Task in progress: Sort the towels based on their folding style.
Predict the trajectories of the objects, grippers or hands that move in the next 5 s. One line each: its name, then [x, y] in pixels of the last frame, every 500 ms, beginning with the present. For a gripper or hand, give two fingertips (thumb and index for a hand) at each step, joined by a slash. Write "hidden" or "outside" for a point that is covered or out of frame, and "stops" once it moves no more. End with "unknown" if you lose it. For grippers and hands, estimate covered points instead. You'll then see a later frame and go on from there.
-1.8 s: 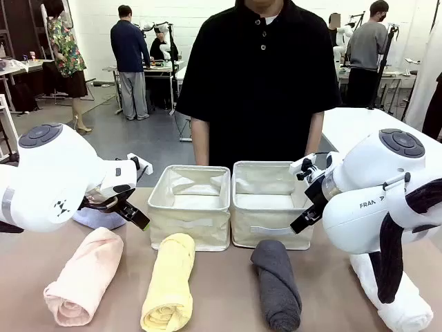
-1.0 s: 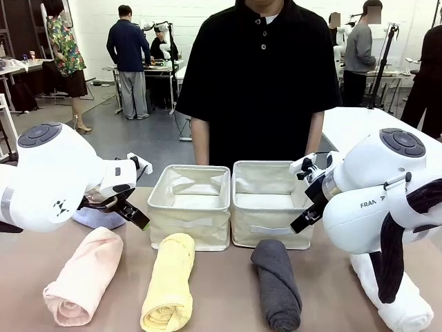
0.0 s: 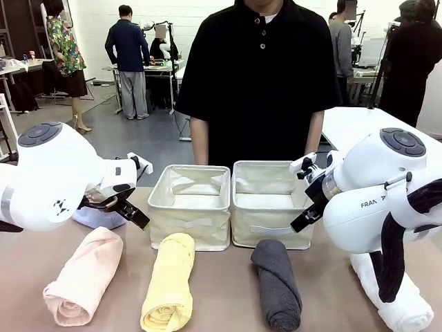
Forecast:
pink rolled towel: [85, 277] [85, 277] [85, 277] [85, 277] [85, 277] [85, 277] [85, 277] [85, 277] [85, 277] [84, 277] [100, 269]
hand on the left: outside outside outside outside outside outside outside [213, 165]/[207, 174] [168, 183]/[155, 190] [120, 259]/[83, 267] [118, 267]/[80, 279]
robot's left gripper: [147, 226]/[125, 211] [136, 169]/[113, 149] [126, 137]/[98, 114] [126, 144]/[100, 122] [101, 136]/[97, 125] [20, 113]/[51, 116] [6, 94]/[28, 92] outside/[12, 89] stops
robot's right gripper: [317, 213]/[294, 228] [341, 153]/[309, 171] [347, 123]/[310, 143] [348, 129]/[312, 148] [380, 131]/[362, 125] [439, 138]/outside outside outside outside stops

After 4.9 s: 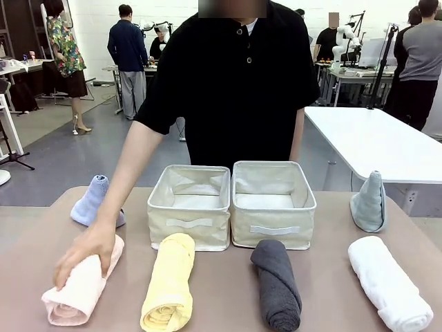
pink rolled towel: [84, 278] [164, 232] [244, 185] [265, 191] stops
dark gray rolled towel: [277, 285] [277, 285] [277, 285] [277, 285] [277, 285] [277, 285] [277, 285] [277, 285] [274, 237] [269, 156] [269, 181]
blue triangle-folded towel: [99, 206] [99, 206] [99, 206] [99, 206] [99, 206] [99, 206] [99, 206] [99, 206] [99, 206] [99, 206] [92, 187]
hand on the left: [104, 276]/[59, 288] [173, 232]/[162, 241] [242, 187]/[265, 193] [267, 177]/[282, 186] outside outside outside outside outside outside outside
hand on the right: outside outside outside outside outside outside [264, 135]/[262, 142] [260, 195]/[277, 216] [264, 201]/[278, 222] [275, 144]/[266, 153] [276, 152]/[274, 160]
robot's left gripper: outside/[9, 89] outside/[9, 89] outside/[9, 89] [38, 149]/[51, 134] [57, 182]/[77, 167] [67, 184]/[88, 170] [67, 184]/[88, 170] [85, 191]/[105, 176] [100, 197]/[112, 189] [100, 197]/[111, 189] [103, 189]/[107, 187]

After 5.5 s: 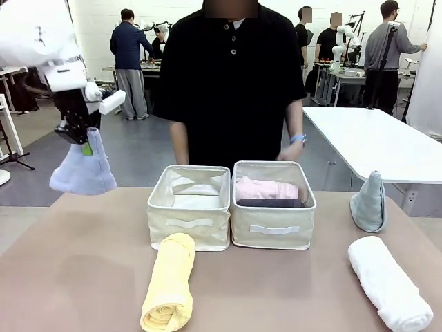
yellow rolled towel: [170, 284] [170, 284] [170, 284] [170, 284] [170, 284] [194, 238] [244, 169] [273, 173] [276, 189] [278, 196] [274, 212]
blue triangle-folded towel: [85, 167] [83, 160] [91, 154] [82, 150] [49, 150] [13, 154] [51, 154] [123, 156] [177, 162] [184, 164] [193, 176]
hand on the left: outside outside outside outside [200, 242]/[176, 260] [201, 225]/[175, 243] [237, 154]/[236, 166] [271, 161]/[285, 173] [279, 176]/[289, 189] [277, 184]/[287, 193] [274, 211]/[282, 216]
robot's left gripper: [91, 156]/[95, 152] [77, 147]/[80, 144] [95, 139]/[98, 136] [141, 149]/[144, 145] [8, 125]/[13, 120] [16, 140]/[20, 135] [51, 132]/[55, 128] [138, 139]/[141, 136] [192, 145]/[195, 142] [193, 146]/[196, 143] [205, 159]/[207, 156]

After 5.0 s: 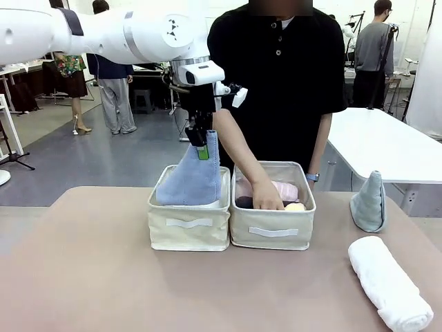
blue triangle-folded towel: [193, 176] [195, 191] [196, 199] stops
hand on the left: [274, 211]/[282, 216] [277, 213]/[283, 218] [277, 197]/[276, 207] [269, 165]/[279, 174] outside outside outside outside outside outside outside
robot's left gripper: [205, 159]/[207, 156] [206, 176]/[208, 173] [205, 190]/[206, 188] [205, 201]/[208, 194] [206, 200]/[209, 191] [204, 199]/[209, 186] [187, 160]/[196, 146] [104, 133]/[121, 124] [103, 131]/[121, 122] [59, 84]/[82, 75] outside/[22, 79]

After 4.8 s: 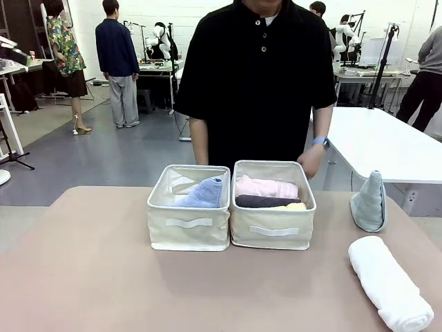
white rolled towel: [389, 284] [389, 284] [390, 285] [381, 273] [322, 206] [274, 158] [271, 178] [271, 184] stops
hand on the right: [298, 162]/[303, 174] [330, 178]/[339, 189] [361, 277]/[410, 291] [362, 276]/[404, 296] [308, 195]/[332, 220] [261, 137]/[271, 163] [244, 163]/[257, 182] [244, 174]/[256, 192] [248, 169]/[256, 184] [274, 143]/[269, 151] outside
robot's left gripper: outside/[30, 64] outside/[24, 87] stops
robot's right gripper: outside outside outside outside outside outside outside outside outside outside [440, 142]/[423, 159]

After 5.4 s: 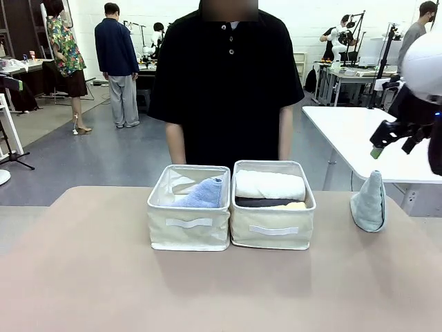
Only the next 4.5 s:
gray-green triangle-folded towel: [369, 204] [369, 204] [369, 204] [369, 204] [369, 204] [369, 204] [369, 204] [369, 204] [385, 180] [400, 156]
robot's right gripper: [405, 153]/[375, 157] [401, 170]/[365, 169] [404, 174]/[367, 172] [402, 175]/[365, 173] [394, 180]/[359, 177] [396, 186]/[362, 182] [383, 190]/[364, 187] [378, 191]/[369, 190] [382, 192]/[376, 192] [430, 136]/[421, 139]

